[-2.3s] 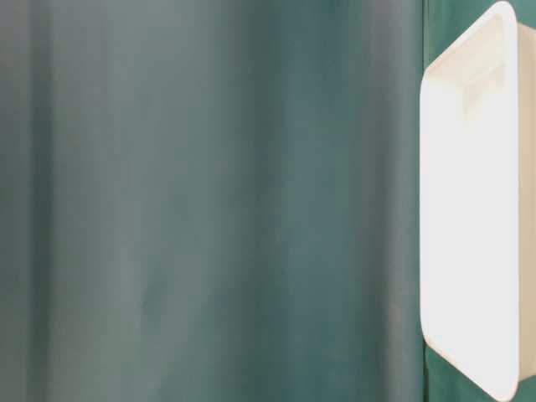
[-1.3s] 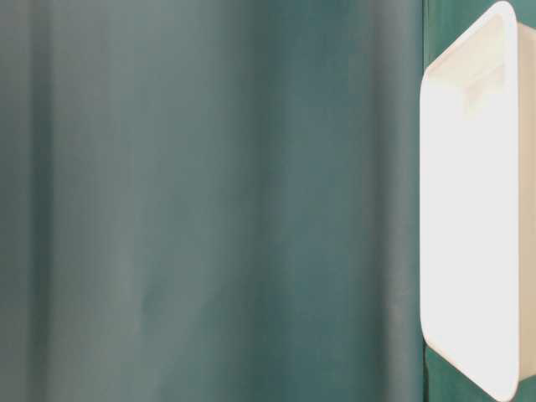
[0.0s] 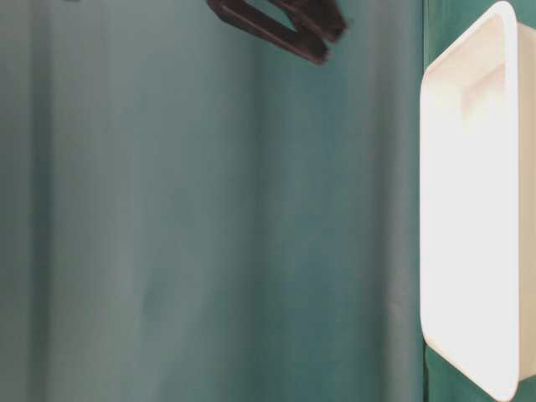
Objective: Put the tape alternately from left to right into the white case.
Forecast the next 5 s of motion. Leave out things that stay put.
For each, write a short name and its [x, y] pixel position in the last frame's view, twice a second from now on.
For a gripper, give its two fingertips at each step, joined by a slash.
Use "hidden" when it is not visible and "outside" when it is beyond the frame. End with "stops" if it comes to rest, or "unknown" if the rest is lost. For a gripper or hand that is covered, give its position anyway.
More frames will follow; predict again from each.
robot's right gripper: [331, 34]/[325, 57] [379, 60]/[364, 78] [406, 77]/[388, 92] [466, 135]/[435, 147] outside/[505, 197] outside outside outside outside outside outside

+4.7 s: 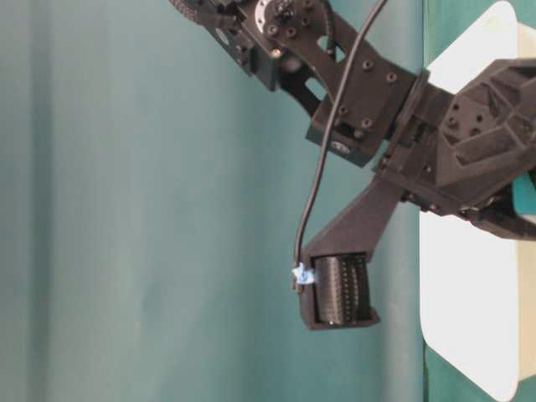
yellow tape roll: hidden hidden [533, 272] [483, 214] [428, 144] [410, 128] [432, 123] [449, 120] [462, 119] [470, 119] [470, 119]
robot's right gripper: outside outside outside [465, 232]/[452, 226] [418, 155]/[410, 148] [405, 134]/[399, 125] [433, 127]/[426, 117] [443, 126]/[433, 112] [442, 137]/[425, 112] [411, 148]/[396, 124] [398, 180]/[380, 164]

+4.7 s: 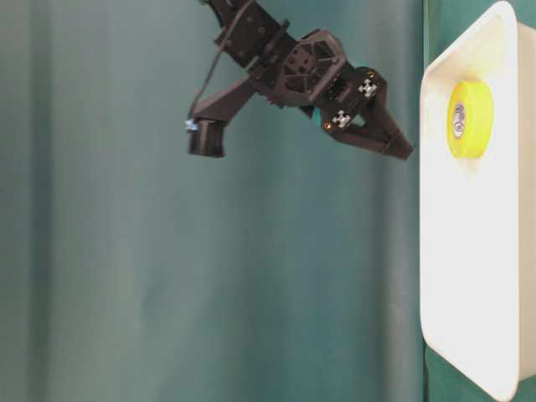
robot's right gripper: [403, 160]/[387, 139] [403, 186]/[383, 173] [433, 187]/[403, 186] [469, 170]/[428, 180] [471, 167]/[431, 178] [476, 163]/[434, 175] [488, 153]/[444, 166] [490, 151]/[445, 165] [486, 156]/[443, 169] stops

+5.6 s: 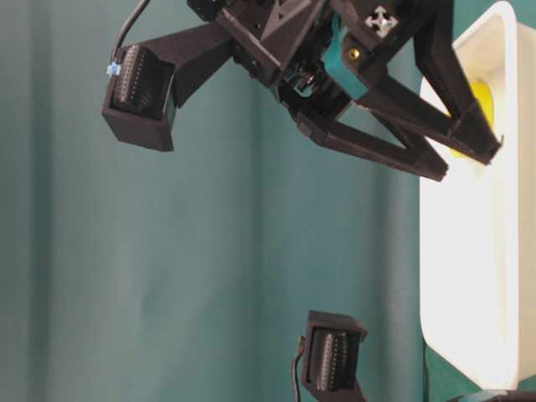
red tape roll: hidden hidden [495, 390] [444, 356] [385, 317] [364, 306] [363, 310] [398, 301] [429, 289] [458, 284] [469, 286]
robot's left gripper: outside outside outside [453, 353]/[457, 356] [394, 309]/[397, 310] [371, 301]/[373, 301] [371, 304]/[373, 303] [438, 287]/[441, 287] [438, 280]/[441, 279] [447, 276]/[452, 274] [413, 287]/[453, 276]
robot's right gripper: [484, 158]/[441, 172] [484, 158]/[441, 172] [484, 158]/[441, 172] [480, 163]/[438, 176] [479, 163]/[437, 176] [479, 165]/[437, 178] [471, 172]/[431, 184] [472, 172]/[431, 184] [475, 169]/[434, 182] [481, 164]/[439, 178] [482, 163]/[439, 177]

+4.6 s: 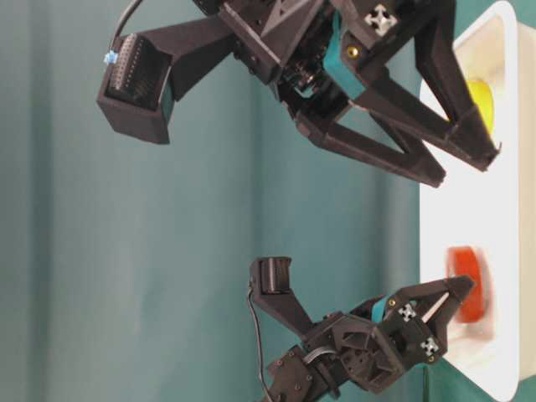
robot's left gripper: [445, 280]/[458, 276] [413, 287]/[453, 276] [413, 293]/[454, 285] [396, 304]/[442, 313] [433, 328]/[496, 373] [475, 358]/outside [478, 361]/outside stops
robot's right gripper: [480, 165]/[438, 178] [481, 164]/[439, 177] [480, 165]/[438, 178] [480, 165]/[438, 178] [481, 164]/[439, 178] [480, 164]/[438, 178] [481, 163]/[439, 177] [481, 164]/[439, 177] [520, 137]/[464, 169] outside outside

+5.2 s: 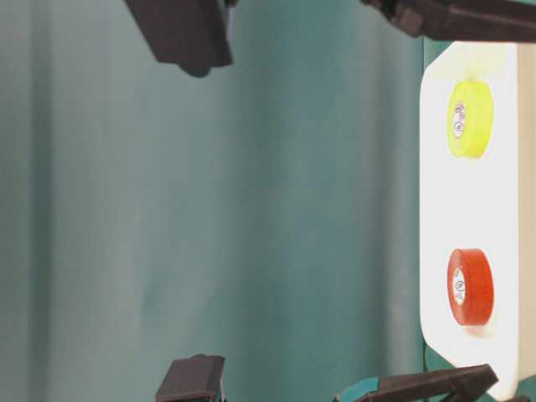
blue tape roll: hidden hidden hidden hidden hidden hidden hidden hidden [419, 113] [459, 105] [465, 103]
robot's right gripper: outside outside outside outside outside outside [447, 125]/[431, 130] [406, 125]/[395, 123] [407, 118]/[400, 112] [450, 112]/[440, 106] [452, 110]/[442, 104]

